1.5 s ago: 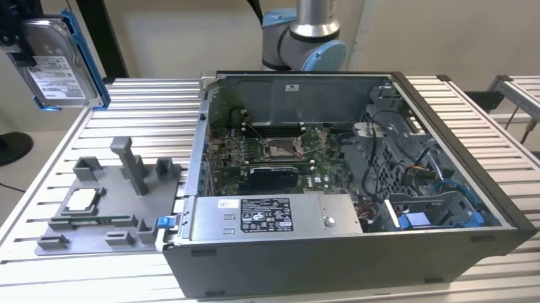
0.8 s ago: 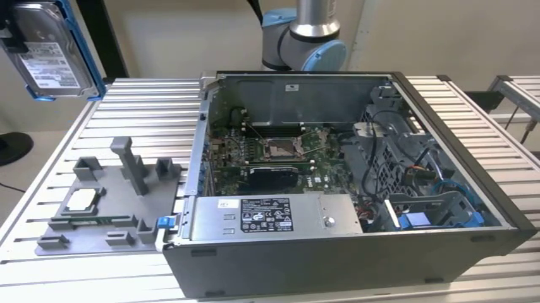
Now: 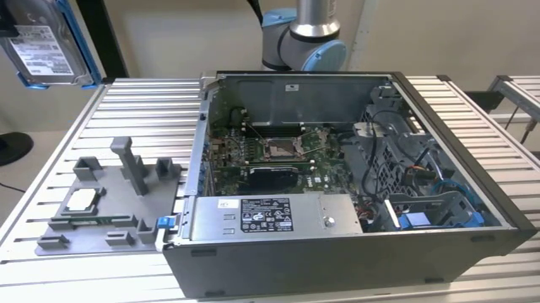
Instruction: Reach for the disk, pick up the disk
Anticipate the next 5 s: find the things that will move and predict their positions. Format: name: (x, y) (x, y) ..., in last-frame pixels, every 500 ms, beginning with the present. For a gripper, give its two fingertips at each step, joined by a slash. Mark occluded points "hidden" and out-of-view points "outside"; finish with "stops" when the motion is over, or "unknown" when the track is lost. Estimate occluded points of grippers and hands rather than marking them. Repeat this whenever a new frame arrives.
hard disk in blue caddy: (40, 38) (37, 33) (35, 29) (33, 24) (31, 19) (43, 19) (59, 19) (75, 19) (91, 19) (106, 19) (120, 19)
gripper: (21, 31)/(21, 31) (16, 21)/(16, 21) (12, 13)/(12, 13) (9, 7)/(9, 7) (10, 7)/(10, 7) (24, 7)/(24, 7) (43, 7)/(43, 7) (62, 8)/(62, 8) (79, 8)/(79, 8) (93, 8)/(93, 8) (107, 8)/(107, 8)

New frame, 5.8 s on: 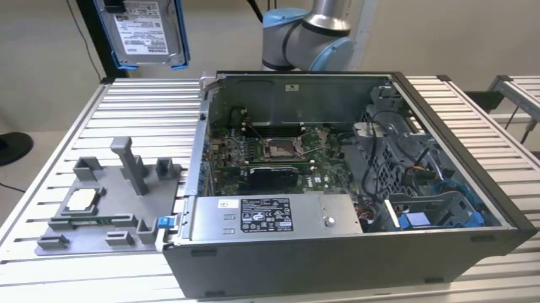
hard disk in blue caddy: (142, 19) (152, 19) (167, 19) (177, 19) (189, 19) (202, 19) (213, 19) (224, 19) (235, 19) (245, 19) (257, 19)
gripper: (128, 8)/(128, 8) (141, 8)/(141, 8) (154, 8)/(154, 8) (167, 9)/(167, 9) (180, 9)/(180, 9) (192, 9)/(192, 9) (203, 9)/(203, 9) (215, 9)/(215, 9) (226, 9)/(226, 9) (238, 9)/(238, 9) (249, 10)/(249, 10)

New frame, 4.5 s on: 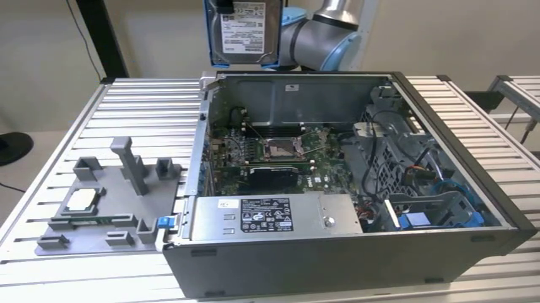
hard disk in blue caddy: (245, 19) (257, 19) (269, 19) (280, 19) (291, 19) (302, 19) (315, 19) (327, 19) (339, 19) (350, 19) (360, 19)
gripper: (238, 9)/(238, 9) (249, 10)/(249, 10) (260, 10)/(260, 10) (271, 10)/(271, 10) (282, 10)/(282, 10) (295, 10)/(295, 10) (308, 10)/(308, 10) (321, 11)/(321, 11) (334, 11)/(334, 11) (344, 11)/(344, 11) (354, 11)/(354, 11)

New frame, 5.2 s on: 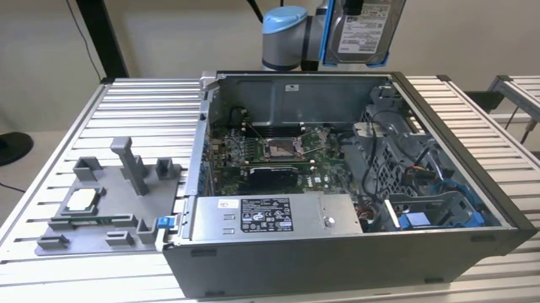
hard disk in blue caddy: (364, 19) (373, 18) (379, 18) (380, 19) (383, 21) (388, 25) (392, 28) (397, 31) (401, 35) (405, 38) (410, 41)
gripper: (357, 11)/(357, 11) (367, 12)/(367, 12) (373, 12)/(373, 12) (374, 13)/(374, 13) (377, 17)/(377, 17) (380, 21)/(380, 21) (383, 24)/(383, 24) (387, 28)/(387, 28) (391, 33)/(391, 33) (395, 37)/(395, 37) (400, 42)/(400, 42)

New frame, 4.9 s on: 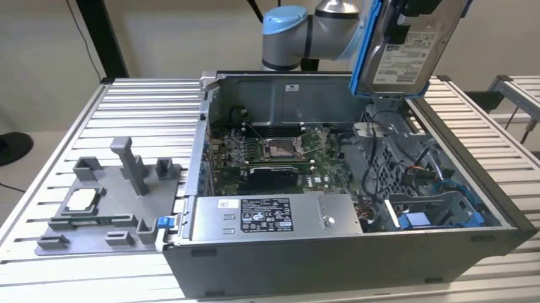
hard disk in blue caddy: (408, 40) (415, 45) (421, 49) (427, 54) (434, 58) (442, 63) (450, 68) (456, 72) (461, 77) (468, 81) (475, 87)
gripper: (399, 41)/(399, 41) (403, 46)/(403, 46) (407, 52)/(407, 52) (413, 59)/(413, 59) (420, 65)/(420, 65) (428, 71)/(428, 71) (435, 77)/(435, 77) (440, 82)/(440, 82) (446, 87)/(446, 87) (450, 92)/(450, 92) (456, 99)/(456, 99)

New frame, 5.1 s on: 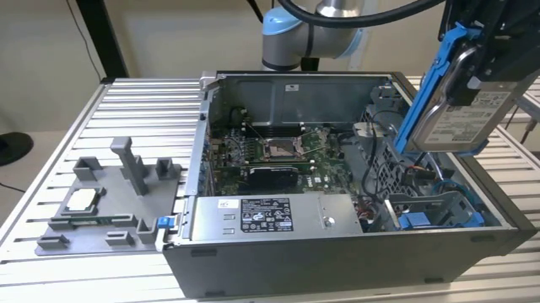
hard disk in blue caddy: (477, 88) (482, 91) (483, 93) (483, 93) (484, 94) (489, 101) (491, 104) (492, 106) (495, 109) (497, 111) (499, 113)
gripper: (458, 100)/(458, 100) (464, 104)/(464, 104) (465, 104)/(465, 104) (465, 105)/(465, 105) (465, 106)/(465, 106) (468, 112)/(468, 112) (472, 117)/(472, 117) (472, 118)/(472, 118) (473, 121)/(473, 121) (473, 122)/(473, 122) (478, 124)/(478, 124)

